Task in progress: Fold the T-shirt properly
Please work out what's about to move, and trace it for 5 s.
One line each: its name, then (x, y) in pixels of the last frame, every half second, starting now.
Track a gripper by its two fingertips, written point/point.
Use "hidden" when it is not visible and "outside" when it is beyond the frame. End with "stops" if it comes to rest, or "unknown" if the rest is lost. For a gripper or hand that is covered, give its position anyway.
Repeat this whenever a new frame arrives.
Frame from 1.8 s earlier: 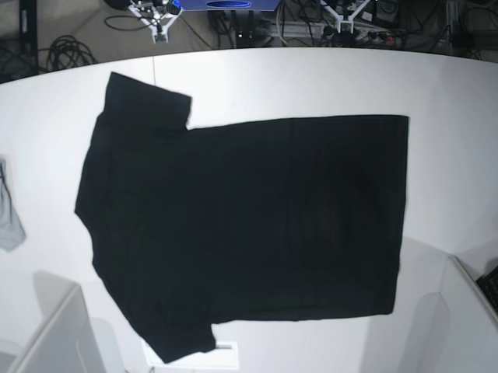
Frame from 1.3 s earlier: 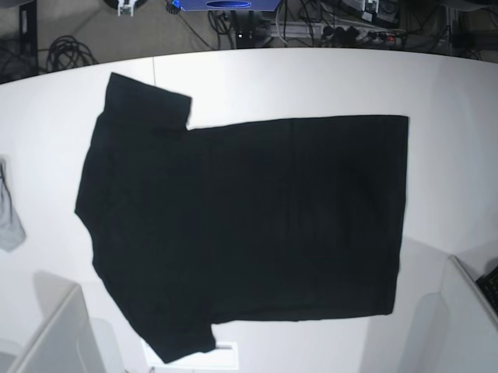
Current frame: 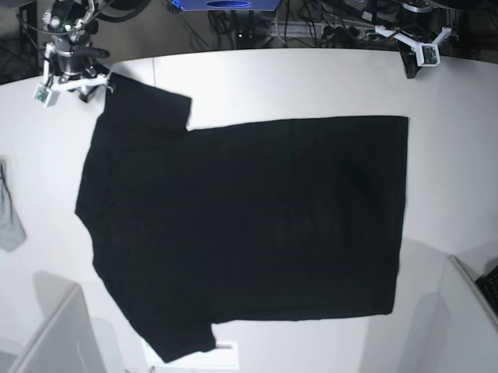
black T-shirt: (237, 216) (237, 216) (237, 216) (237, 216) (237, 217) (237, 217) (238, 209) (239, 189) (240, 190) (240, 196) (240, 202)
robot's left gripper: (408, 76)/(408, 76) (439, 85)/(416, 90) (441, 92)/(417, 98) (422, 114)/(399, 121) (418, 117)/(397, 125) (403, 126)/(386, 132) (395, 121)/(395, 122) (400, 96)/(399, 96) (400, 92)/(399, 92) (403, 119)/(403, 119) (412, 143)/(411, 143)
robot's right gripper: (82, 102)/(71, 94) (98, 122)/(82, 105) (119, 109)/(103, 96) (114, 101)/(114, 100) (114, 104)/(114, 104) (114, 104)/(113, 104) (113, 92)/(112, 92) (110, 70)/(110, 70) (108, 71)/(107, 70) (105, 107)/(104, 107) (101, 155)/(101, 154)

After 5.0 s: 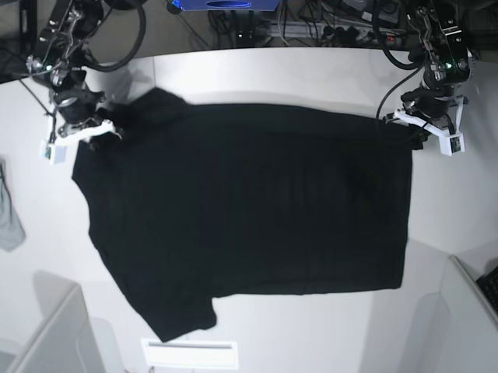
black T-shirt: (240, 202) (245, 216) (245, 220) stops
robot's left gripper: (412, 143)/(411, 143) (418, 153)/(417, 153) (418, 160)/(418, 160) (418, 171)/(417, 172) (417, 179)/(416, 179) (433, 182)/(406, 192) (472, 141)/(440, 162) (460, 122)/(433, 144) (436, 140)/(409, 162) (421, 161)/(396, 183) (402, 168)/(401, 169)
robot's right gripper: (101, 155)/(101, 154) (109, 187)/(108, 187) (111, 211)/(110, 210) (116, 215)/(116, 215) (116, 226)/(116, 225) (118, 221)/(108, 210) (97, 176)/(89, 151) (98, 164)/(93, 138) (97, 171)/(91, 146) (94, 176)/(90, 153) (88, 164)/(87, 161)

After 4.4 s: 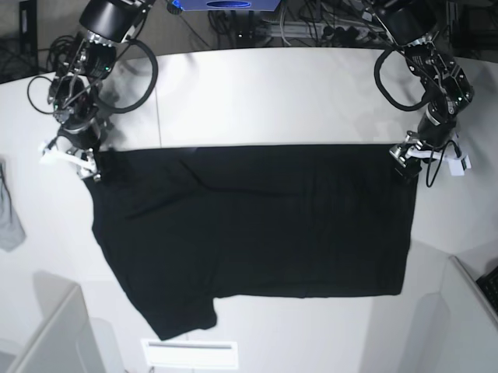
black T-shirt: (244, 224) (244, 224) (247, 214) (247, 198) (248, 181) (249, 163) (250, 150) stops
robot's left gripper: (421, 159)/(396, 180) (403, 169)/(401, 170) (405, 160)/(404, 160) (410, 141)/(409, 142) (412, 122)/(411, 123) (414, 101)/(413, 102) (415, 88)/(413, 88) (421, 84)/(408, 90) (462, 107)/(433, 120) (461, 153)/(431, 166) (473, 157)/(441, 171)
robot's right gripper: (97, 177)/(92, 151) (87, 167)/(85, 157) (89, 157)/(89, 155) (83, 138)/(83, 136) (82, 119)/(82, 118) (84, 94)/(84, 93) (82, 85)/(81, 84) (87, 87)/(82, 76) (42, 106)/(38, 95) (64, 182)/(58, 172) (108, 249)/(88, 232)

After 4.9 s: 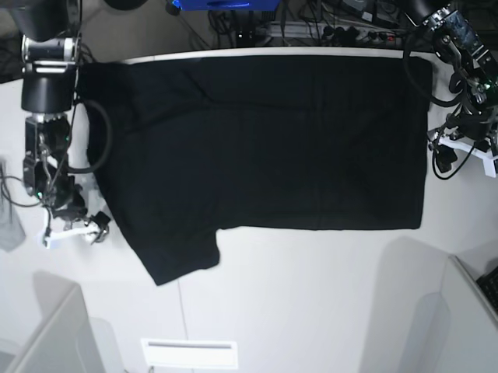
robot's left gripper: (473, 158)/(441, 171) (471, 152)/(440, 166) (470, 153)/(440, 167) (456, 191)/(427, 203) (440, 213)/(410, 222) (432, 222)/(403, 233) (413, 226)/(412, 226) (418, 227)/(417, 227) (418, 232)/(417, 232) (412, 222)/(411, 223) (421, 202)/(420, 203)
robot's right gripper: (99, 242)/(81, 224) (129, 257)/(104, 247) (142, 255)/(122, 251) (132, 251)/(131, 251) (132, 251)/(132, 251) (132, 251)/(131, 251) (133, 251)/(132, 250) (131, 249)/(130, 249) (122, 253)/(121, 253) (118, 243)/(117, 243) (108, 229)/(107, 229)

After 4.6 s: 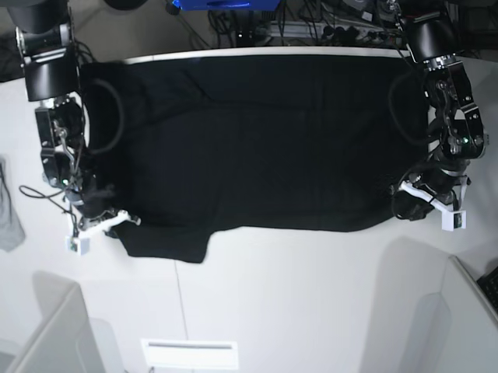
black T-shirt: (249, 146) (247, 141) (245, 136) stops
robot's left gripper: (410, 219)/(409, 219) (420, 198)/(419, 198) (430, 183)/(430, 183) (428, 180)/(427, 180) (428, 180)/(427, 180) (428, 180)/(427, 180) (428, 179)/(427, 180) (432, 175)/(431, 176) (428, 177)/(427, 177) (428, 177)/(427, 178) (432, 184)/(431, 184)
robot's right gripper: (116, 240)/(115, 240) (105, 224)/(104, 224) (93, 200)/(92, 200) (111, 234)/(94, 225) (119, 221)/(105, 211) (119, 212)/(105, 202) (122, 239)/(105, 232) (129, 235)/(111, 229) (137, 228)/(120, 222) (129, 239)/(128, 238) (134, 252)/(134, 252)

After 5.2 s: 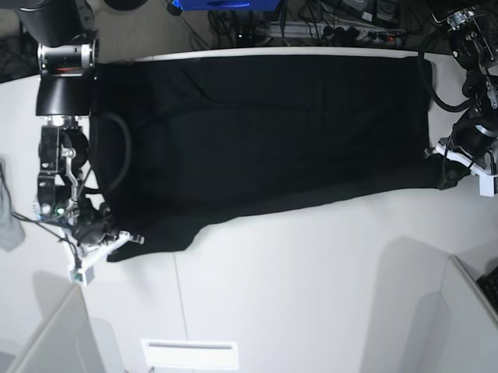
black T-shirt: (245, 140) (248, 130) (251, 121) (252, 115) (252, 112) (252, 110) (252, 109) (252, 109) (252, 111) (251, 126) (251, 136)
robot's left gripper: (439, 188)/(438, 188) (440, 187)/(439, 187) (438, 180)/(437, 180) (436, 160)/(435, 160) (436, 158)/(435, 158) (435, 136)/(434, 136) (433, 118)/(432, 118) (442, 115)/(423, 113) (423, 113)/(423, 113) (402, 110)/(402, 110) (405, 140)/(405, 140)
robot's right gripper: (117, 254)/(116, 254) (106, 226)/(105, 226) (83, 197)/(82, 196) (93, 172)/(92, 172) (95, 161)/(95, 161) (89, 141)/(89, 141) (90, 133)/(90, 132) (95, 132)/(86, 122) (91, 135)/(91, 135) (113, 127)/(113, 127) (111, 147)/(111, 147)

